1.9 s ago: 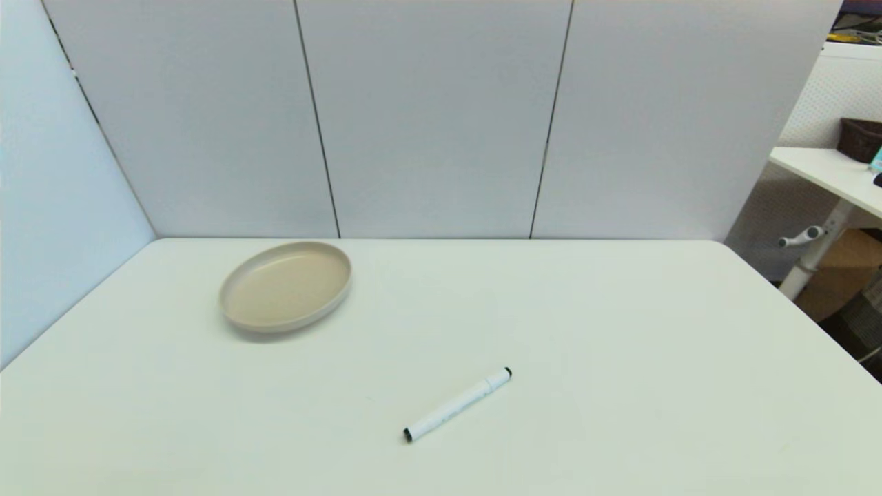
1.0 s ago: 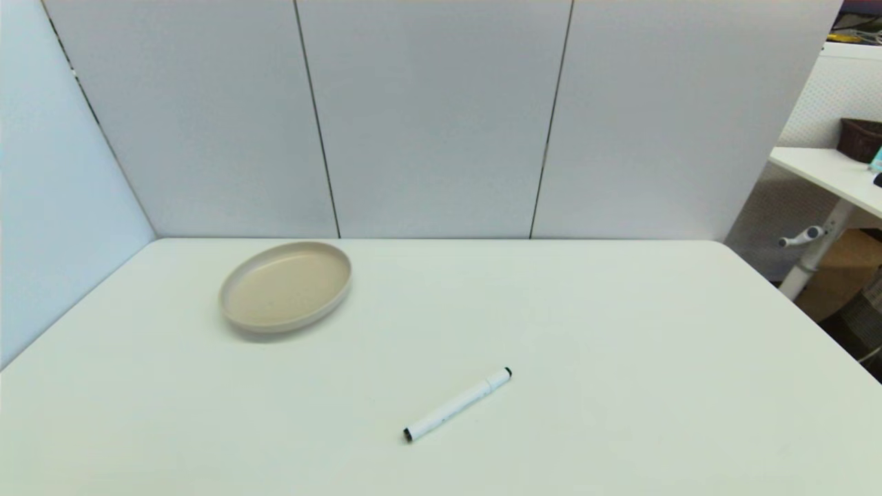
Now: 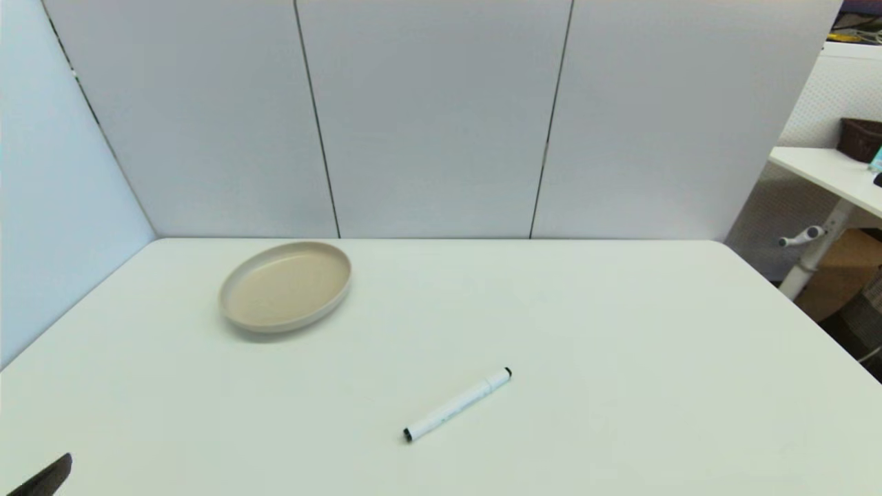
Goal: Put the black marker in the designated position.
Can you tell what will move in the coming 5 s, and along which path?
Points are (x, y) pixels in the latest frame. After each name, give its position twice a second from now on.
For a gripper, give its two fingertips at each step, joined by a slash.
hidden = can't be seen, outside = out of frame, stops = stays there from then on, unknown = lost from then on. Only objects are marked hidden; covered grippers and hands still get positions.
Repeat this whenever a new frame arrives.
robot's left gripper: outside/(73, 458) (149, 311)/(213, 384) (319, 306)/(359, 379) (414, 330)/(463, 398) (436, 351)/(486, 418) (433, 364)/(483, 429) (441, 368)/(489, 430) (443, 365)/(492, 427) (445, 367)/(494, 426) stops

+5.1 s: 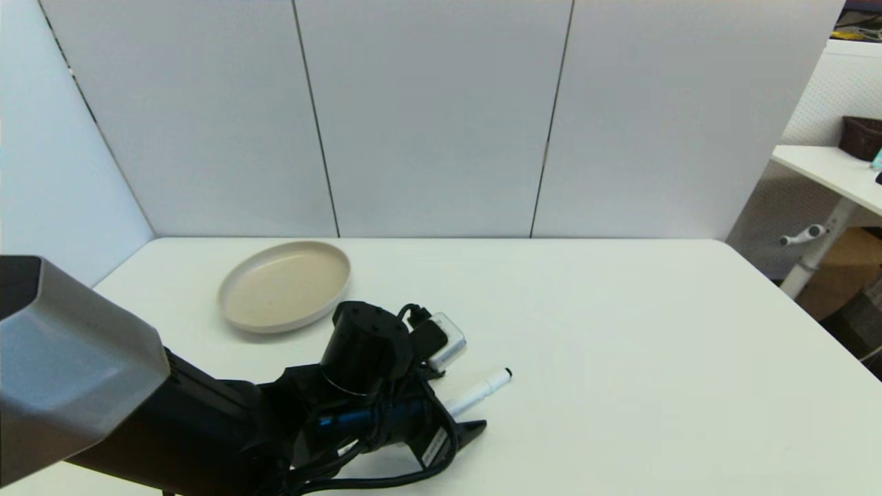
white marker with black ends: (458, 405) (454, 400) (383, 366) (278, 318) (173, 270) (175, 271) (193, 285) (199, 292) stops
robot's left gripper: (447, 376)/(486, 424) (464, 393)/(468, 399) (454, 378)/(459, 385) (317, 277)/(323, 280) (172, 255)/(180, 256) (183, 264)/(190, 265) (199, 279)/(205, 279) (191, 281)/(219, 283) (151, 261)/(202, 264) (42, 246)/(128, 251) outside/(65, 352)

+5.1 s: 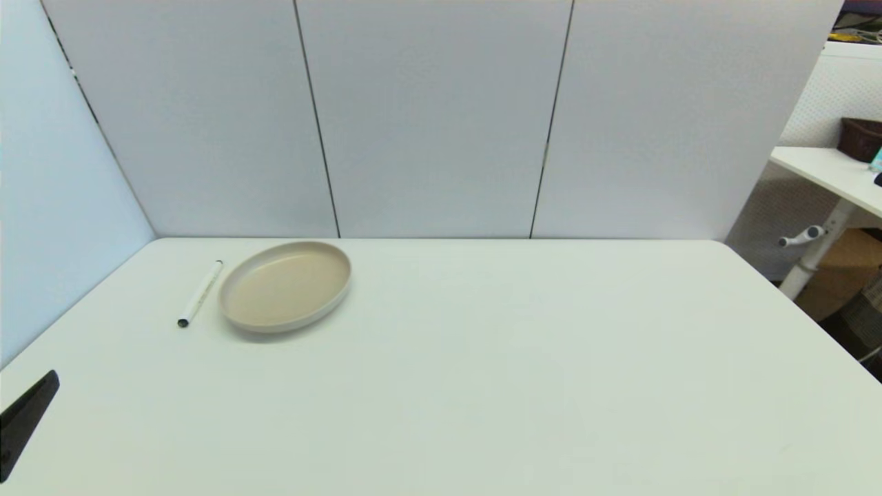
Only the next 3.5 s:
robot's left gripper: outside/(60, 381) outside/(58, 451) outside outside outside stops

